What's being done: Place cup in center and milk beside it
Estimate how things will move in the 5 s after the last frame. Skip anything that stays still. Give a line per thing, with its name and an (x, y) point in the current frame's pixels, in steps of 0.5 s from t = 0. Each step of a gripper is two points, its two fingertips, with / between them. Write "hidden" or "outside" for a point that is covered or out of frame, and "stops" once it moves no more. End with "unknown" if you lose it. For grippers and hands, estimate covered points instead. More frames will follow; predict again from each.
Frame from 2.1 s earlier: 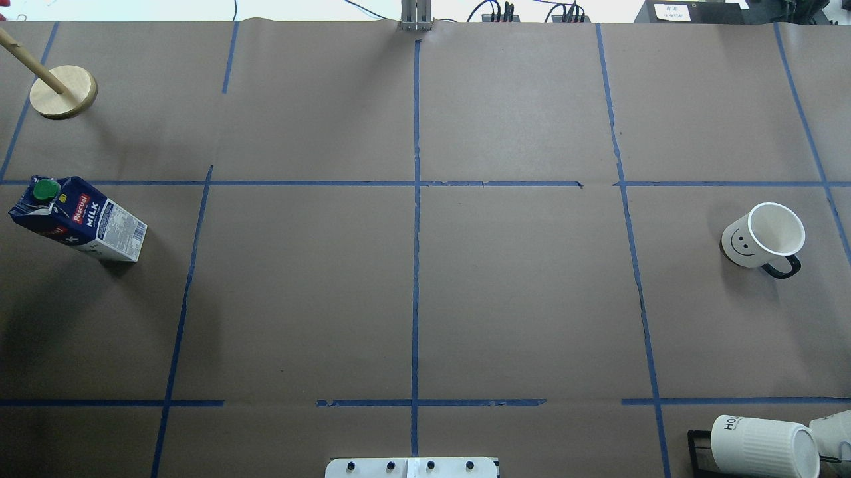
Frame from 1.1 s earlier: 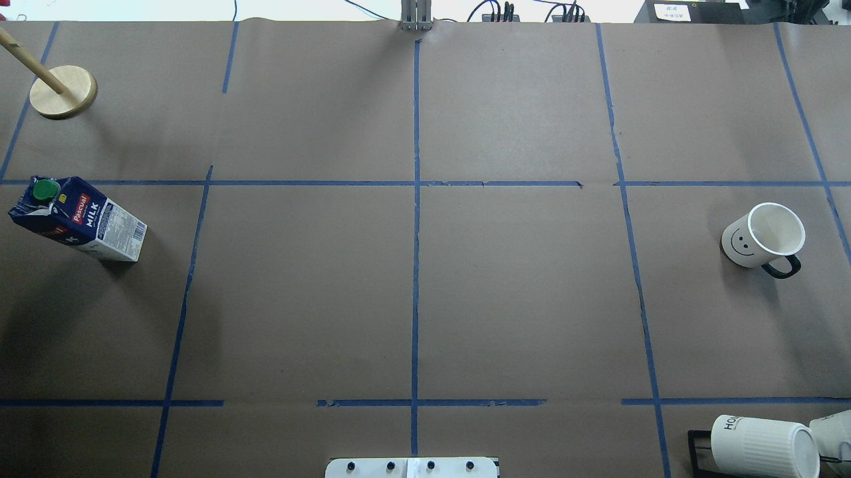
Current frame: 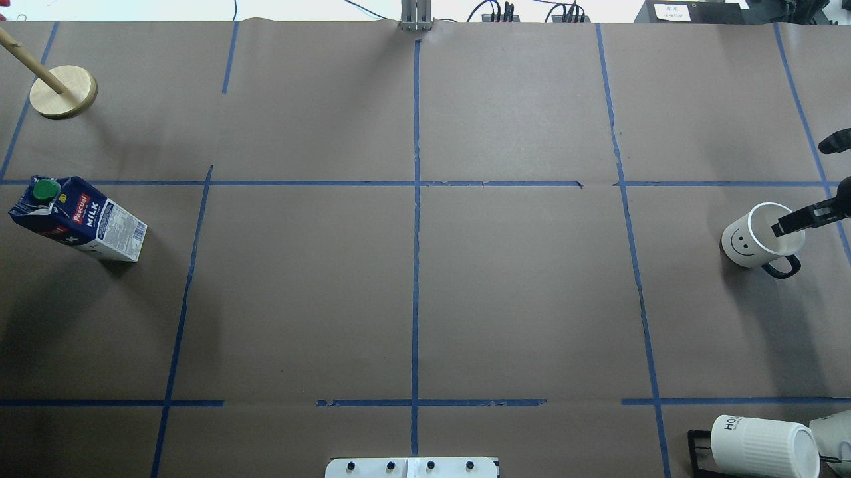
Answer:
white smiley mug with black handle: (763, 238) (763, 238) (742, 229) (651, 198) (518, 184) (462, 193) (442, 199) stops
robot's right gripper: (773, 231)/(816, 219) (765, 242)/(799, 232) (762, 232)/(764, 231) (675, 190)/(677, 190) (540, 187)/(542, 187) (478, 197)/(480, 197) (466, 206)/(468, 206) (454, 208)/(469, 210) (457, 162)/(504, 169) (575, 115)/(631, 117) (771, 125)/(827, 115)

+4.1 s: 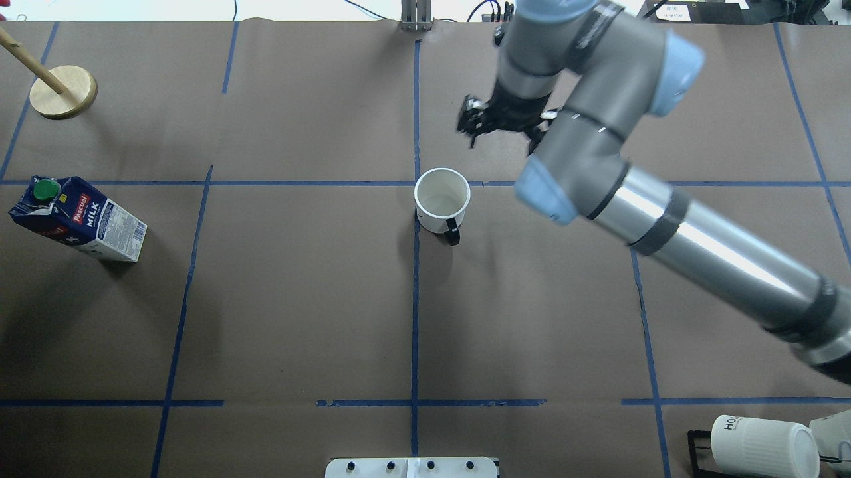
blue and white milk carton with green cap: (80, 219) (80, 219) (80, 219) (80, 219) (80, 219) (80, 219) (80, 219) (81, 219) (97, 208) (165, 182) (314, 177)
robot's left gripper: outside outside outside outside outside outside/(42, 174) (9, 182)/(65, 188) (31, 194)/(81, 200) (63, 190)/(86, 193) (134, 150)/(159, 152) (298, 150)/(323, 148)
robot's right gripper: (470, 149)/(521, 157) (613, 109)/(669, 109) (811, 138)/outside outside outside stops

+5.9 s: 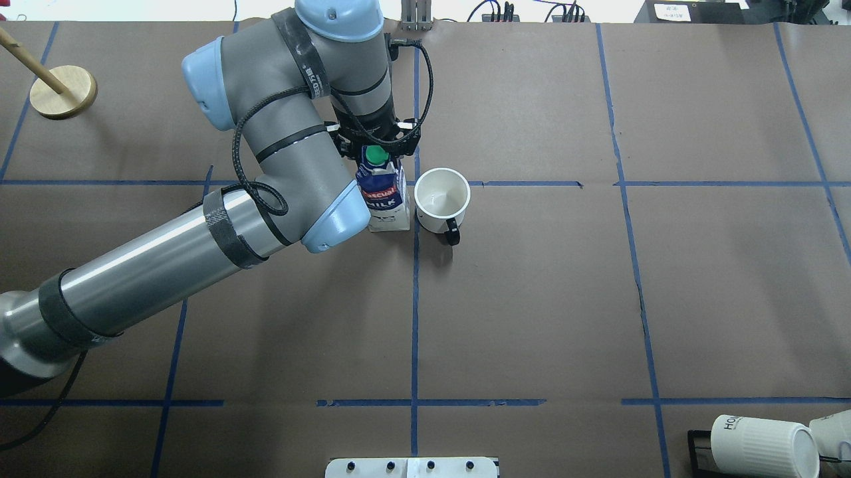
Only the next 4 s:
robot's left gripper: (362, 163)/(393, 162) (344, 145)/(400, 144) (234, 97)/(295, 105) (2, 68)/(56, 88) outside outside outside stops

